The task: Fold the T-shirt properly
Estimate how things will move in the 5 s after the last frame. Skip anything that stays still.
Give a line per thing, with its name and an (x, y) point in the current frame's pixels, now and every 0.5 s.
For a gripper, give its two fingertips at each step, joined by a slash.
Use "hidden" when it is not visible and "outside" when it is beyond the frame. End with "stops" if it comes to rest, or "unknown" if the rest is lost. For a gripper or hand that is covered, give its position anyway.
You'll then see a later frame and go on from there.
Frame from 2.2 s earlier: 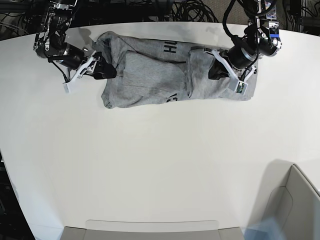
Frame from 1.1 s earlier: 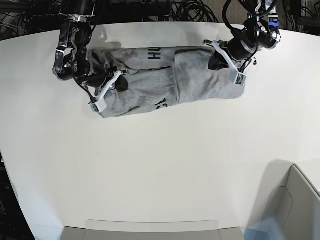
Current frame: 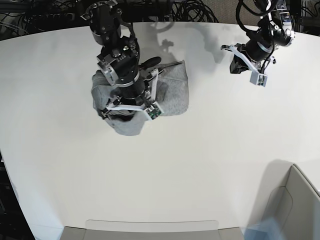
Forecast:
grey T-shirt with black lettering: (140, 97) (148, 97) (153, 97) (154, 95) (156, 93) (156, 92) (156, 92) (156, 92) (159, 94) (167, 96) (174, 99)
robot's left gripper: (227, 69)/(226, 69) (228, 68)/(228, 68) (227, 68)/(227, 67) (226, 68)/(226, 67) (226, 69)/(225, 68) (191, 80)/(187, 77) (183, 79)/(179, 76) (184, 82)/(180, 80) (172, 84)/(169, 81) (200, 99)/(200, 99) (213, 101)/(209, 100)
robot's right gripper: (140, 110)/(139, 111) (157, 109)/(156, 110) (189, 89)/(178, 102) (206, 97)/(195, 110) (152, 114)/(139, 123) (95, 105)/(82, 109) (88, 96)/(74, 100) stops

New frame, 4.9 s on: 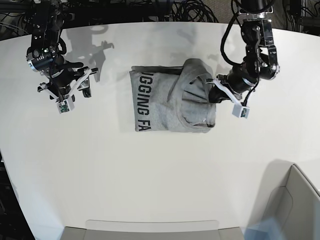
grey T-shirt with black lettering: (174, 98) (174, 99) (174, 100) (174, 100) (175, 100) (180, 101) (186, 103) (173, 104) (171, 104) (192, 108) (239, 116)
robot's left gripper: (206, 98)/(206, 97) (216, 93)/(211, 91) (171, 65)/(171, 64) (208, 93)/(208, 93) (191, 90)/(191, 90) (166, 76)/(165, 76) (182, 75)/(182, 75) (206, 120)/(206, 120) (173, 116)/(173, 116) (173, 98)/(173, 98) (245, 113)/(245, 113)
robot's right gripper: (88, 96)/(74, 100) (88, 97)/(74, 100) (88, 100)/(74, 104) (88, 99)/(74, 102) (98, 118)/(85, 124) (129, 131)/(129, 131) (144, 106)/(144, 106) (143, 93)/(143, 94) (86, 106)/(86, 106) (85, 100)/(85, 100) (85, 100)/(85, 100)

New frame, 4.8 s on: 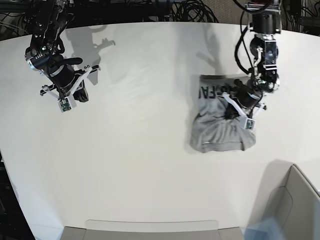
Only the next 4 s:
grey T-shirt with black lettering: (225, 115) (262, 118) stops
robot's left gripper: (222, 108)/(222, 108) (263, 116)/(263, 116) (270, 121)/(270, 121) (275, 56)/(275, 56) (262, 5)/(262, 5) outside outside outside outside
robot's right gripper: (85, 100)/(85, 100) (85, 100)/(85, 100) (81, 96)/(80, 96) (81, 31)/(81, 31) outside outside outside outside outside

